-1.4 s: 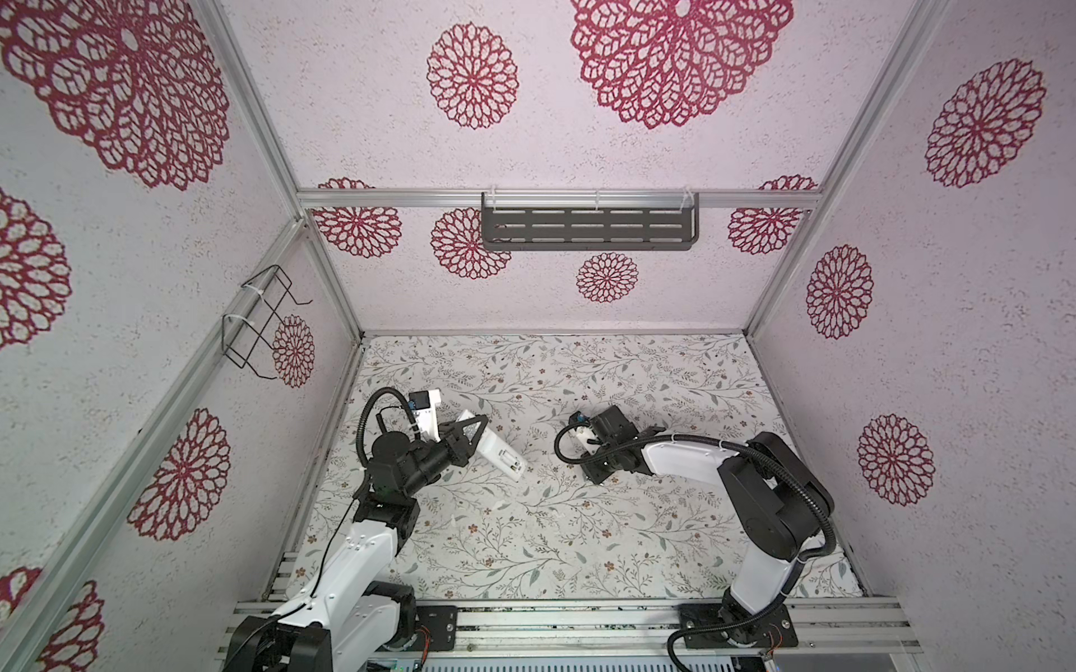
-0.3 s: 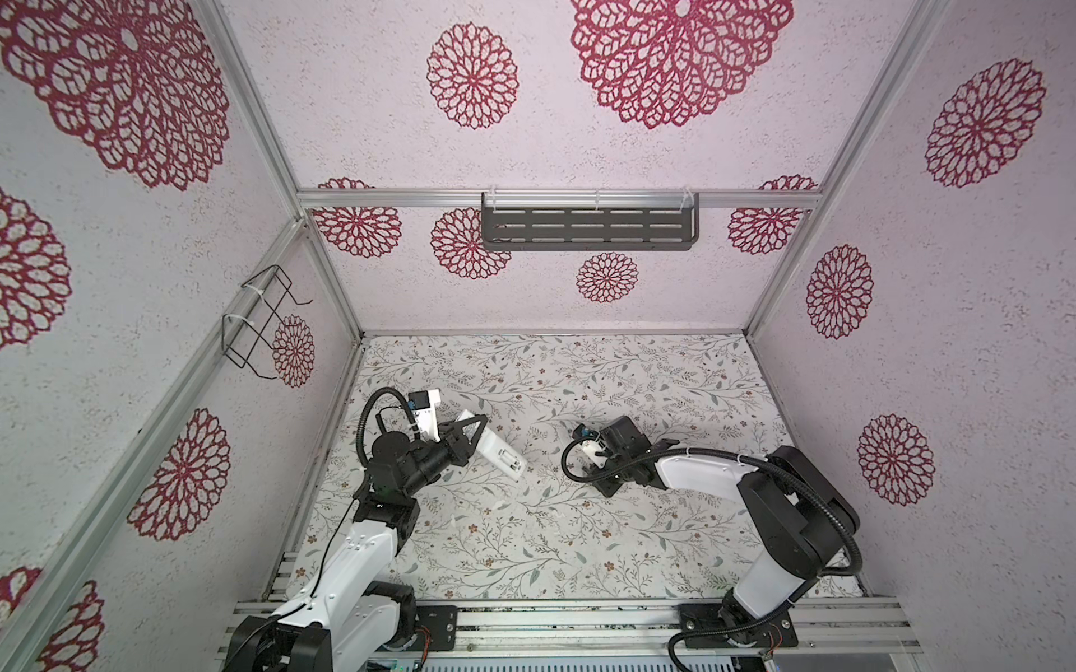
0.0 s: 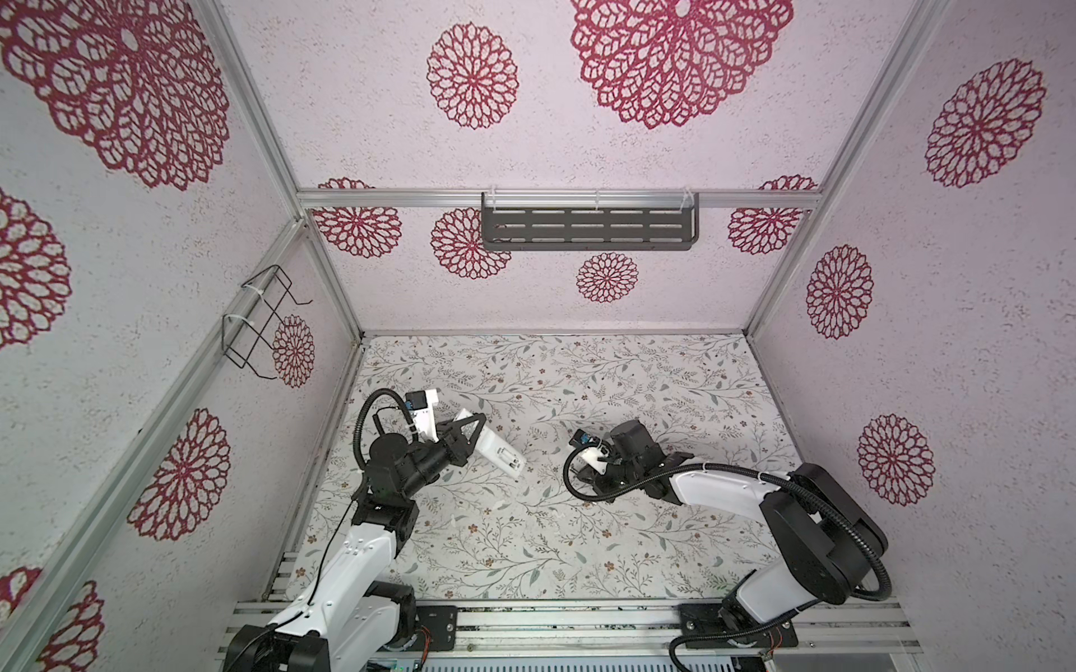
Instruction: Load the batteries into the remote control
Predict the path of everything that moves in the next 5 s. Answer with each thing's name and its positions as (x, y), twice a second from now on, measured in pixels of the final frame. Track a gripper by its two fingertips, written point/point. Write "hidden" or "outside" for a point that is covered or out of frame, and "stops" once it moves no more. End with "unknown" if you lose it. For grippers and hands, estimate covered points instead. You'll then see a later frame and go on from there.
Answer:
robot's left gripper: (479, 417)/(485, 417) (476, 417)/(481, 417) (468, 413)/(473, 413) stops
robot's right gripper: (579, 478)/(580, 475) (579, 487)/(580, 484) (579, 487)/(583, 481) (573, 499)/(580, 488) (570, 540)/(578, 522) (567, 561)/(574, 542) (565, 557)/(571, 544) stops

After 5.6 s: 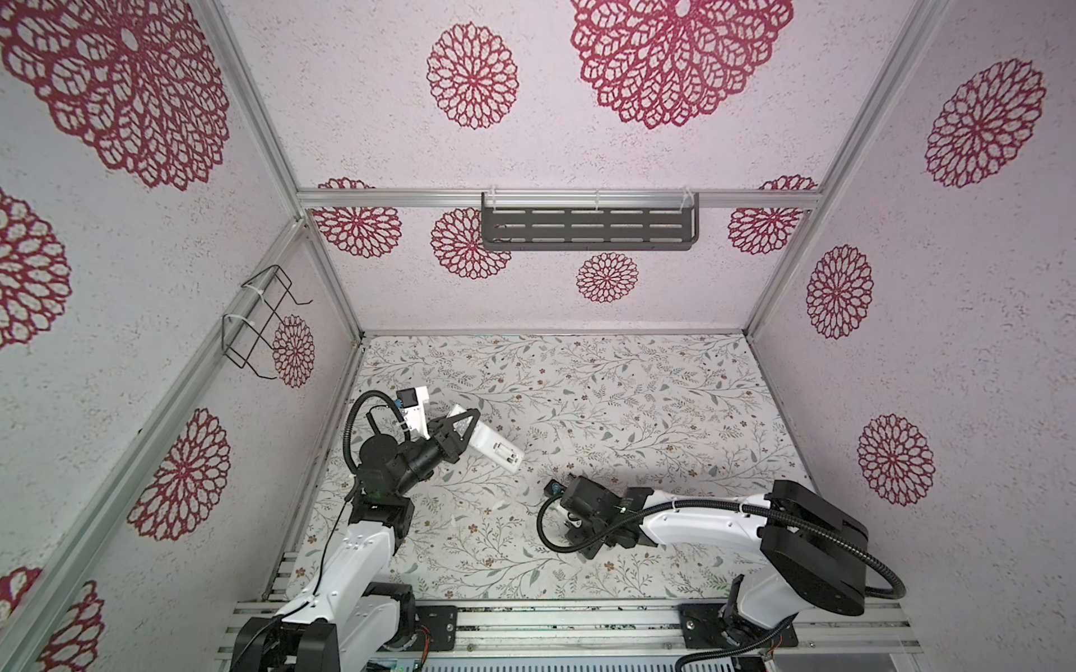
white remote control: (486, 438) (506, 450) (512, 452) (510, 452) (508, 452) (508, 450) (505, 446) stops
robot's left gripper: (474, 412)/(478, 412) (502, 426)/(506, 426) (504, 422)/(508, 422) (501, 426)/(506, 425) (499, 425)/(504, 424) (499, 424)/(504, 423) (499, 422)/(503, 421) (495, 415)/(499, 415) stops
robot's right gripper: (574, 533)/(576, 530) (572, 504)/(574, 502) (550, 481)/(552, 479) (536, 478)/(538, 475) (531, 477)/(533, 475) (528, 477)/(530, 475) (524, 470)/(526, 468) (522, 463)/(524, 461) stops

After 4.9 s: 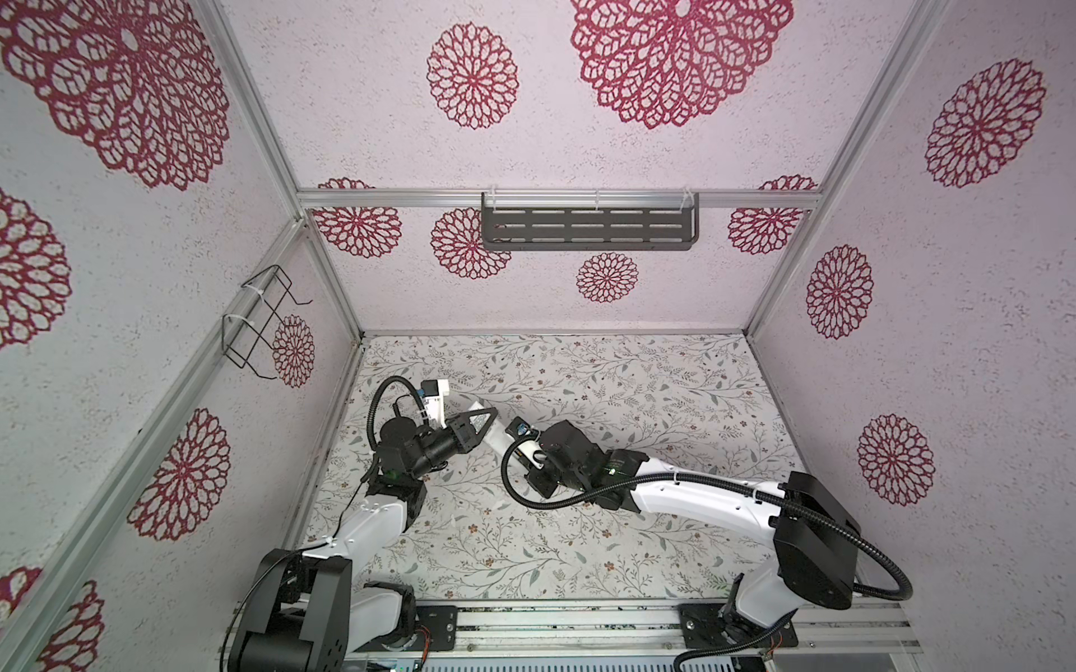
robot's right gripper: (522, 460)/(527, 454) (529, 457)/(537, 449) (560, 456)/(585, 442) (620, 489)/(653, 490) (619, 494)/(649, 497) (622, 507)/(646, 512) (620, 504)/(634, 507) (614, 500)/(624, 501) (606, 514)/(610, 513) stops

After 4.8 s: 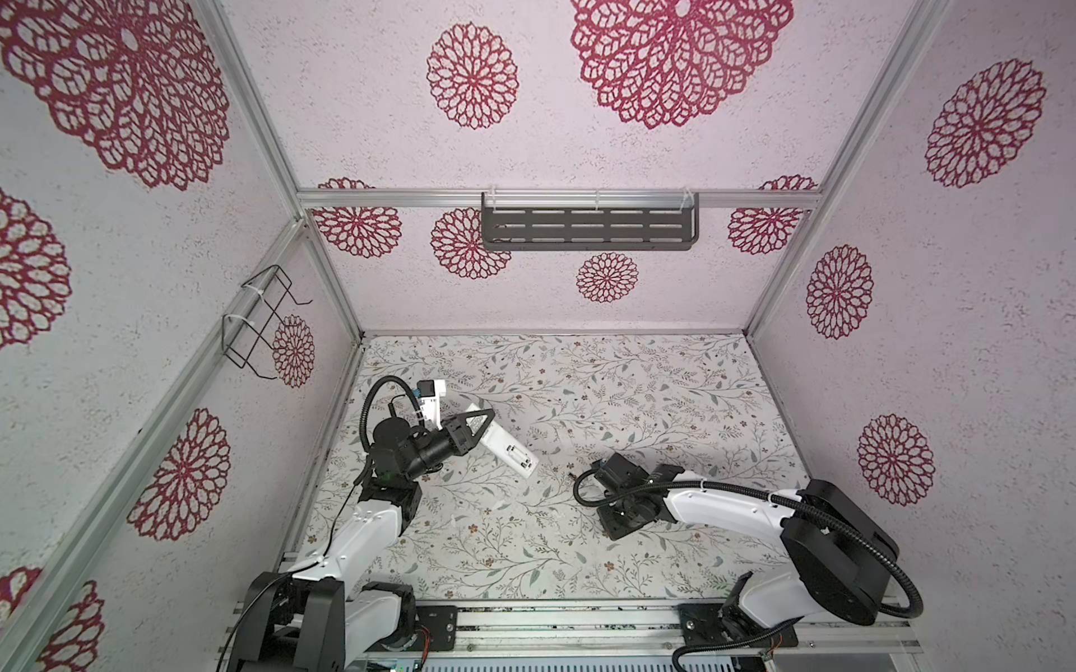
robot's right gripper: (608, 527)/(613, 525) (591, 512)/(593, 509) (575, 499)/(577, 496) (566, 487)/(568, 483) (568, 491)/(569, 487) (597, 526)/(600, 524) (607, 547)/(612, 546) (572, 542)/(588, 540) (552, 504)/(566, 500) (526, 500)/(537, 496) (519, 501)/(528, 497)

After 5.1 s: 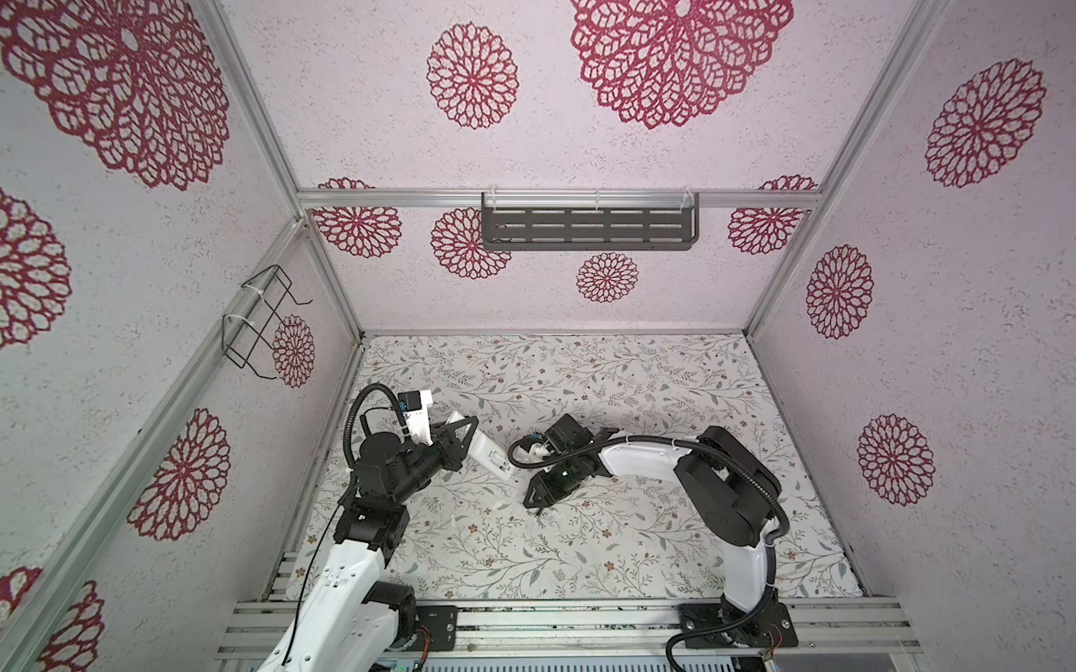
small black battery: (538, 511) (557, 533) hidden hidden hidden hidden hidden hidden hidden hidden hidden
robot's left gripper: (470, 419)/(476, 420) (470, 419)/(477, 419) (473, 419)/(479, 419) (473, 418)/(479, 418) (473, 417)/(479, 418) (473, 417)/(479, 418) (473, 417)/(479, 417) (474, 417)/(480, 418) (475, 418)/(480, 418) (480, 421)/(486, 421) (495, 424)/(501, 425)
robot's right gripper: (525, 507)/(534, 502) (549, 526)/(562, 517) (568, 555)/(581, 531) (575, 571)/(581, 542) (582, 569)/(585, 547) (579, 565)/(580, 548) (577, 562)/(577, 554) (570, 554)/(574, 544) (571, 552)/(575, 544) (577, 547)/(578, 543) (560, 508)/(562, 505)

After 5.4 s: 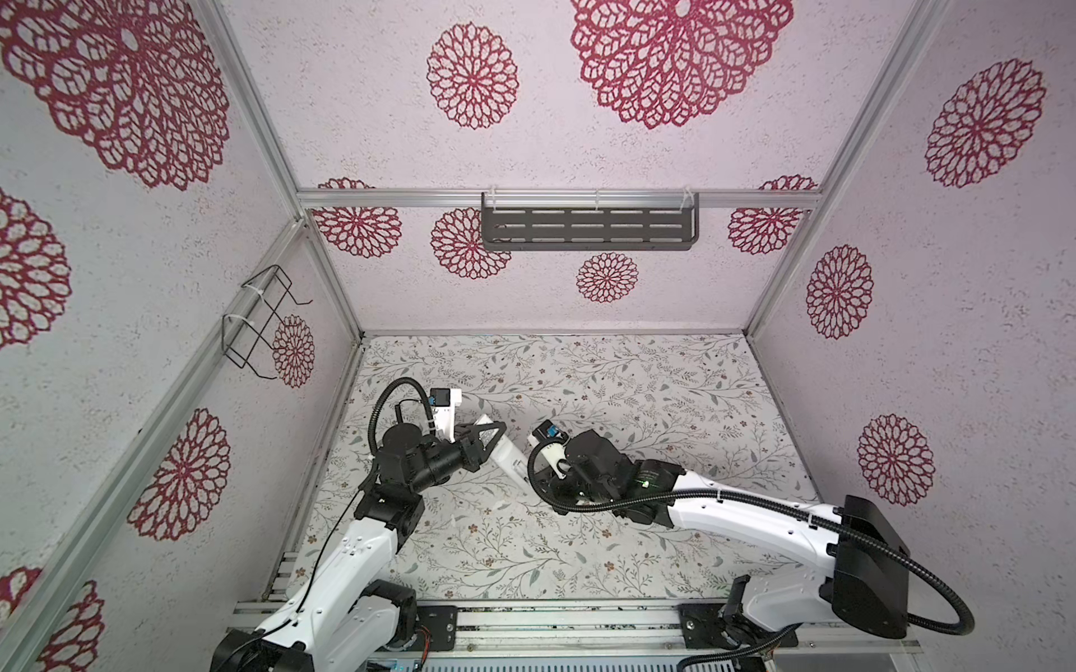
white remote control: (508, 452) (507, 453) (503, 452) (498, 447) (494, 442) (492, 439) (490, 437) (487, 438) (485, 446) stops
robot's left gripper: (500, 425)/(505, 426) (500, 425)/(505, 426) (499, 426)/(504, 426) (491, 419)/(495, 419) (487, 416)/(490, 415) (486, 414)/(489, 413) (482, 412)/(485, 410) (478, 415)/(481, 413) (475, 421)/(479, 419) stops
robot's right gripper: (535, 479)/(538, 477) (528, 477)/(531, 475) (526, 475)/(528, 473) (525, 469)/(528, 467) (523, 464)/(525, 462) (522, 460)/(524, 458) (516, 455)/(518, 453) (514, 456)/(516, 452) (512, 465)/(516, 458) (511, 468)/(515, 460) (518, 462)/(524, 455)

